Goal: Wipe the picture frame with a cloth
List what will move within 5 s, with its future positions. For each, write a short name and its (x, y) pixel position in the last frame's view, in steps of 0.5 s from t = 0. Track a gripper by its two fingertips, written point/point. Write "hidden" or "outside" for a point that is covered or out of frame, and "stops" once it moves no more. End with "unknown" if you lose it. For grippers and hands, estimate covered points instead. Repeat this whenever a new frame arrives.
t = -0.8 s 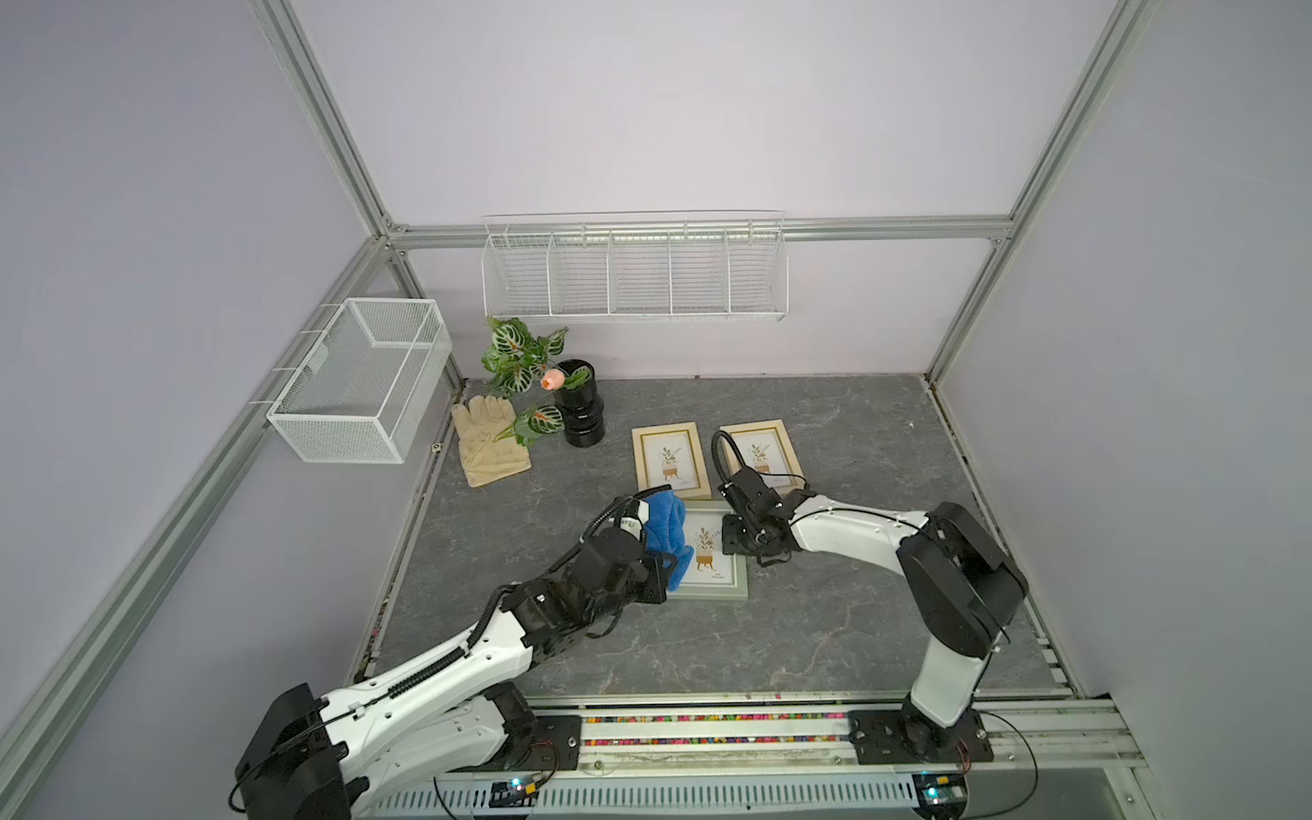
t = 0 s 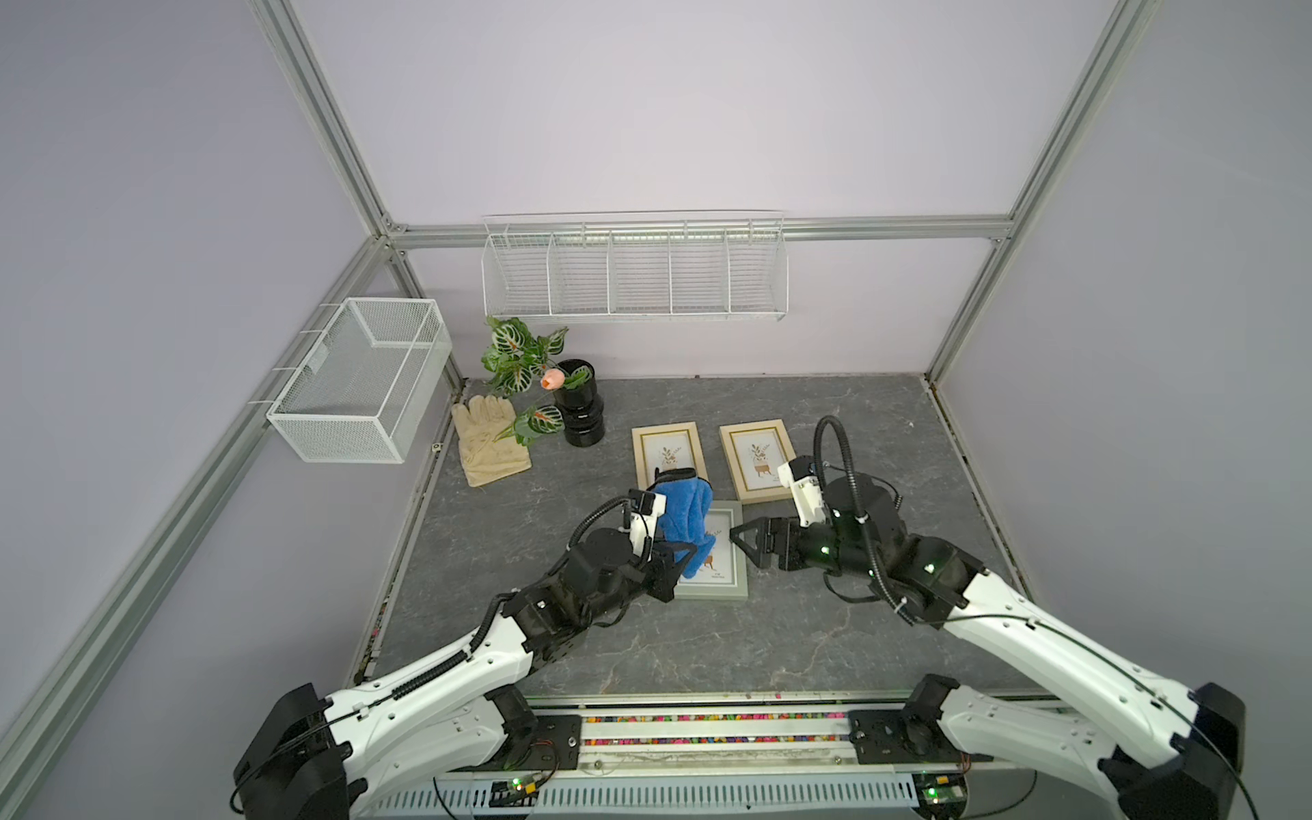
blue cloth: (685, 523) (701, 526) (717, 530) (763, 525) (801, 529) (800, 555) (804, 572) (814, 579) stops
robot's left gripper: (687, 542)/(692, 544) (716, 553)/(722, 556) (718, 555)/(727, 560) (661, 530)/(708, 540) (618, 531)/(667, 529) (598, 535)/(649, 528) (563, 533)/(615, 517) (510, 532)/(561, 504) (476, 522)/(527, 491) (479, 503)/(529, 486) (481, 498)/(531, 482)
robot's right gripper: (731, 534)/(766, 531) (709, 543)/(737, 538) (719, 545)/(725, 544) (768, 530)/(773, 531) (806, 517)/(810, 519) (800, 571)/(818, 581) (814, 568)/(859, 588) (822, 548)/(870, 558) (849, 522)/(898, 536) (889, 497)/(939, 509) (866, 489)/(913, 494)

